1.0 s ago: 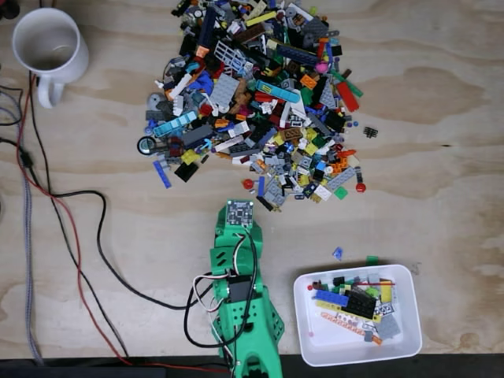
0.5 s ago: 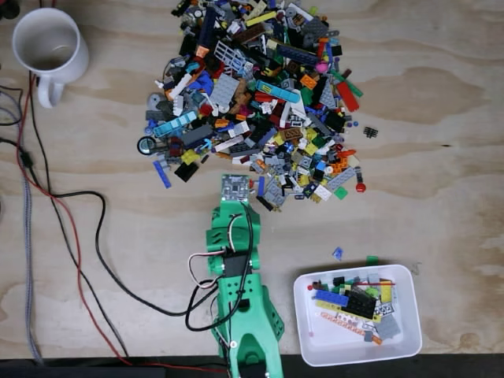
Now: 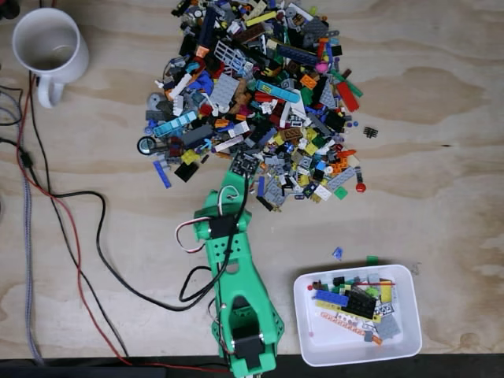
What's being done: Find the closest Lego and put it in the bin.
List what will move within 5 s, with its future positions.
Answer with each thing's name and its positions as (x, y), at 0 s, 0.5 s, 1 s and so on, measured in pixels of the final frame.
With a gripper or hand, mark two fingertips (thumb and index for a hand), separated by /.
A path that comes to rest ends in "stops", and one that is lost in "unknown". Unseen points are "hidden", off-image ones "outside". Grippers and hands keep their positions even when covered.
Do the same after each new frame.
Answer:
black square Lego piece: (186, 171) (186, 171) hidden hidden (200, 175) hidden hidden hidden hidden hidden hidden
human hand: outside outside outside (39, 375)/(34, 360) (43, 373)/(35, 356) (73, 376)/(49, 351) (81, 376)/(48, 347) (76, 376)/(43, 347) outside outside outside
gripper: (225, 208)/(219, 216) (199, 187)/(189, 196) (195, 184)/(188, 190) (193, 180)/(191, 183) (191, 174)/(179, 188) (215, 191)/(205, 212) (207, 183)/(202, 201) (206, 186)/(202, 199) (246, 184)/(236, 197) (343, 267)/(326, 271) (363, 302)/(343, 303)

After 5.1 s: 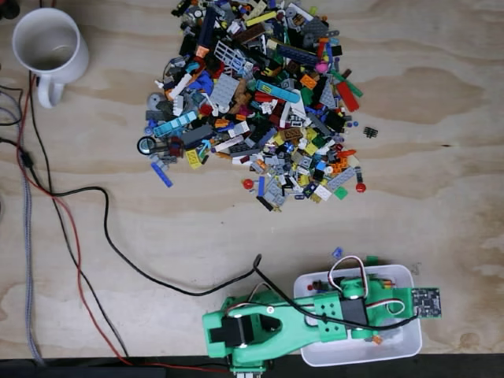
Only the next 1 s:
gripper: (365, 299)/(347, 299) (353, 229)/(325, 240) (251, 185)/(240, 205)

